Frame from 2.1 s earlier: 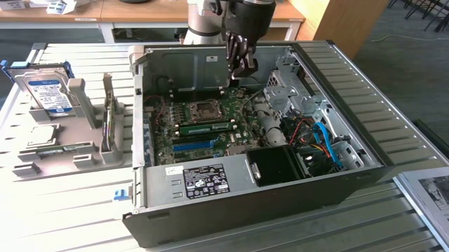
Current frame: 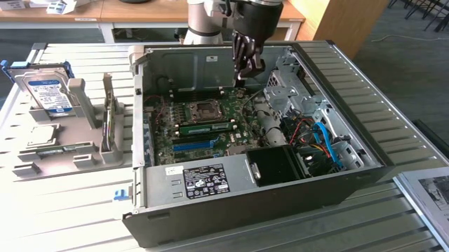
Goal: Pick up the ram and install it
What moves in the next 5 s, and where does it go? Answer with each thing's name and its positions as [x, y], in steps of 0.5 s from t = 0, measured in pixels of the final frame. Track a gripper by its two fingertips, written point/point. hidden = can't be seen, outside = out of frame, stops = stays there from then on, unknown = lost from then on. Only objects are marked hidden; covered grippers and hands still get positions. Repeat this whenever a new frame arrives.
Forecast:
black robot gripper: [234, 87]/[234, 85] [234, 89]/[233, 87] [234, 91]/[233, 89] [233, 93]/[233, 91] [233, 95]/[232, 93] [232, 97]/[232, 95] [232, 99]/[231, 97] [232, 101]/[231, 99] [231, 102]/[230, 100] stops

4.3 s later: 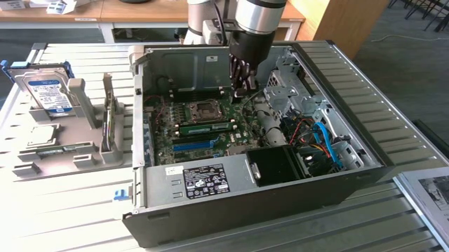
black robot gripper: [231, 103]/[230, 101] [231, 104]/[230, 102] [230, 106]/[230, 104] [230, 108]/[230, 106] [230, 109]/[229, 107] [230, 110]/[229, 108] [230, 112]/[229, 110] [230, 113]/[229, 111] [229, 115]/[228, 113] [229, 119]/[228, 117] [229, 120]/[228, 118]

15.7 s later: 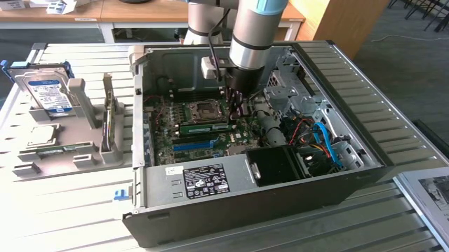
black robot gripper: [229, 125]/[228, 123] [229, 125]/[228, 123] [229, 125]/[228, 122] [229, 123]/[228, 121] [229, 122]/[228, 119] [228, 120]/[228, 118] [228, 120]/[227, 118] [225, 121]/[224, 119] [220, 121]/[219, 119] [216, 121]/[215, 119] [211, 121]/[210, 119]

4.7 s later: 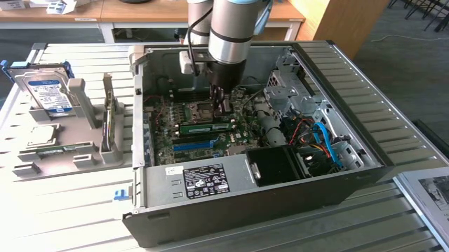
black robot gripper: [214, 121]/[213, 119] [209, 122]/[209, 119] [204, 122]/[204, 120] [200, 123]/[199, 121] [195, 123]/[195, 121] stops

